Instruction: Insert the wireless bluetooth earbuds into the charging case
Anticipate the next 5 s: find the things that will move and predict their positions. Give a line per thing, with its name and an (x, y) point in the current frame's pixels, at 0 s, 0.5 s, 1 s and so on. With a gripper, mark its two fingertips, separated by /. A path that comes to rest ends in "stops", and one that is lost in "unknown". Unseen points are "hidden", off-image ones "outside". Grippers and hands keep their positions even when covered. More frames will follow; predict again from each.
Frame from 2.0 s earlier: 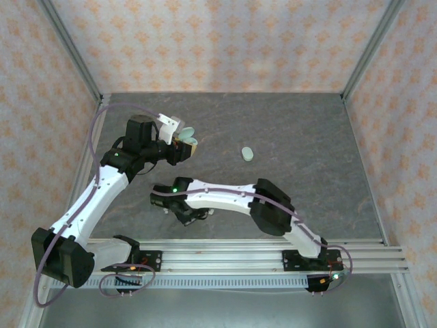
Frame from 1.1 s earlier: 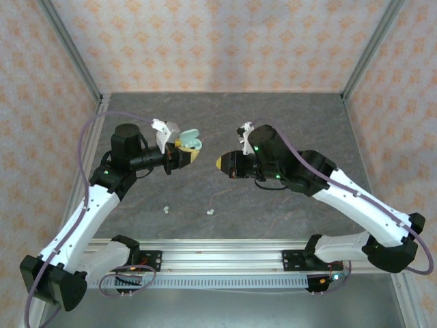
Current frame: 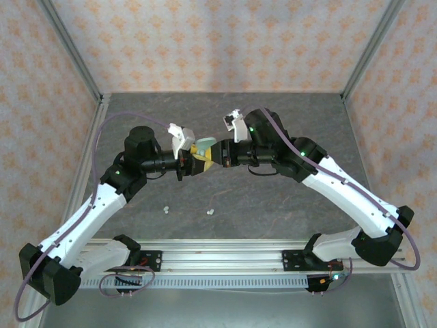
mint green charging case: (206, 148) (206, 148) (206, 148) (207, 149) (207, 149) (207, 147) (211, 148) (214, 148) (217, 146) (218, 144) (217, 143)
mint green earbud: hidden hidden hidden hidden hidden (212, 151) (216, 151) (220, 150) (222, 151) hidden hidden
robot's left gripper: (209, 153)/(212, 159) (210, 154)/(212, 159) (210, 154)/(212, 160) (210, 155)/(213, 160) (210, 155)/(213, 161) (211, 154)/(213, 159) (215, 154)/(217, 160) (217, 150)/(219, 156) (221, 149)/(222, 155) (223, 146)/(225, 151) (222, 143)/(225, 150)
robot's right gripper: (209, 153)/(210, 153) (212, 152)/(213, 152) (211, 152)/(213, 152) (211, 151)/(213, 150) (209, 152)/(216, 150) (214, 147)/(225, 145) (232, 122)/(243, 126) (218, 138)/(227, 146) (221, 133)/(227, 142) (218, 137)/(223, 147) (219, 138)/(221, 144)

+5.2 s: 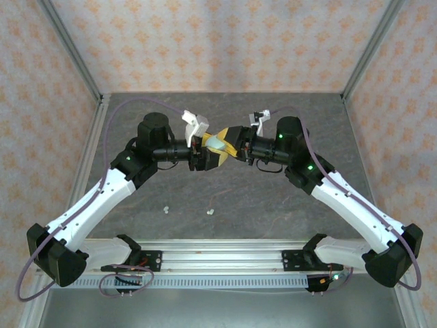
mint green charging case: (216, 143) (218, 141) (220, 145) (210, 155) (205, 158) (199, 161) (198, 161) (198, 161) hidden (198, 161) (198, 161)
robot's left gripper: (221, 143)/(227, 154) (211, 140)/(219, 156) (177, 138)/(194, 149) (169, 160)/(187, 166) (169, 164)/(187, 170) (175, 157)/(192, 163) (184, 157)/(200, 163) (186, 158)/(201, 164) (189, 154)/(204, 160) (227, 145)/(239, 154) (234, 153)/(246, 162)
robot's right gripper: (219, 137)/(220, 142) (222, 135)/(223, 139) (224, 138)/(227, 142) (205, 150)/(208, 153) (198, 154)/(204, 160) (217, 142)/(229, 146) (239, 151)/(254, 151) (238, 156)/(253, 155) (230, 155)/(243, 159) (263, 155)/(275, 163) (264, 155)/(276, 164)

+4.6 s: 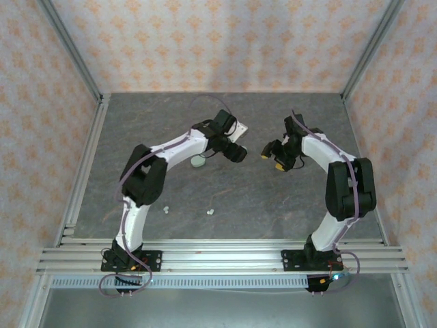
mint green charging case: (241, 151) hidden (244, 152) (242, 160) (238, 161) (233, 164) (231, 167) (229, 169) (223, 162) (218, 148) (216, 142)
robot's left gripper: (230, 146)/(242, 155) (235, 154)/(246, 163) (239, 154)/(243, 158) (236, 164)/(240, 168) (233, 165)/(236, 170) (228, 167)/(231, 173) (226, 169)/(229, 175) (225, 170)/(228, 176) (208, 156)/(216, 167) (204, 138)/(212, 153) (211, 138)/(216, 151)
robot's right gripper: (264, 157)/(276, 166) (264, 155)/(276, 164) (263, 155)/(274, 163) (262, 151)/(271, 161) (247, 155)/(257, 164) (237, 163)/(246, 171) (233, 162)/(243, 170) (226, 163)/(230, 166) (224, 156)/(226, 160) (218, 137)/(219, 142) (217, 134)/(218, 140)

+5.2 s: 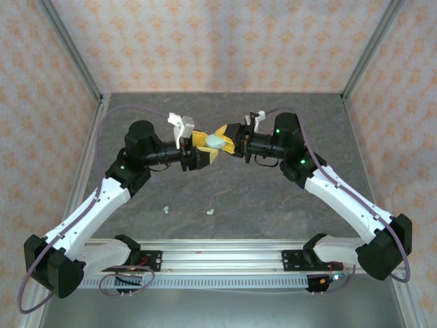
mint green charging case: (216, 141) (216, 141) (216, 140) (217, 141) (217, 141) (218, 141) (217, 141) (215, 143) (211, 149) (211, 154) (212, 156)
robot's left gripper: (212, 139)/(218, 151) (217, 140)/(221, 150) (218, 138)/(222, 150) (217, 137)/(222, 150) (217, 137)/(222, 149) (217, 138)/(222, 149) (218, 140)/(221, 147) (215, 142)/(218, 149) (211, 151)/(213, 158) (211, 156)/(212, 163) (213, 158)/(214, 165)
robot's right gripper: (217, 134)/(217, 140) (217, 134)/(217, 140) (217, 133)/(217, 138) (218, 134)/(218, 139) (218, 135)/(218, 140) (218, 136)/(219, 141) (219, 135)/(219, 141) (221, 133)/(224, 145) (232, 146)/(239, 140) (219, 162)/(225, 149) (217, 162)/(221, 150)

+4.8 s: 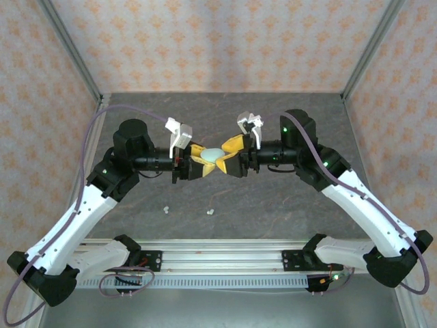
robot's right gripper: (217, 162)/(223, 148) (216, 158)/(219, 149) (214, 154)/(218, 142) (217, 162)/(220, 148) (216, 164)/(219, 151) (217, 157)/(219, 151) (216, 152)/(217, 148) (215, 135)/(223, 132) (221, 133)/(229, 131) (226, 156)/(233, 144) (223, 162)/(231, 147)

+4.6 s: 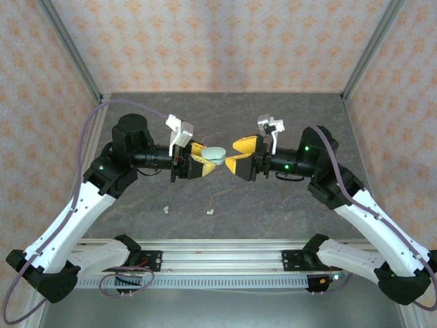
mint green charging case: (213, 155) (213, 154) (214, 153) (213, 152) (212, 151) (213, 154) (214, 156) (215, 155) (213, 157) (205, 160) (192, 168)
robot's left gripper: (214, 156)/(214, 164) (214, 156)/(214, 163) (213, 155)/(214, 162) (214, 156)/(214, 164) (211, 153)/(213, 167) (199, 146)/(207, 171) (212, 149)/(218, 168) (215, 157)/(217, 166) (215, 159)/(216, 168) (206, 162)/(209, 170) (192, 170)/(196, 178)
robot's right gripper: (227, 160)/(234, 146) (223, 161)/(231, 146) (220, 156)/(228, 142) (216, 145)/(221, 137) (216, 141)/(217, 140) (220, 142)/(221, 140) (219, 148)/(220, 146) (220, 147)/(221, 145) (218, 150)/(223, 138) (225, 135)/(236, 126) (235, 137)/(244, 140)

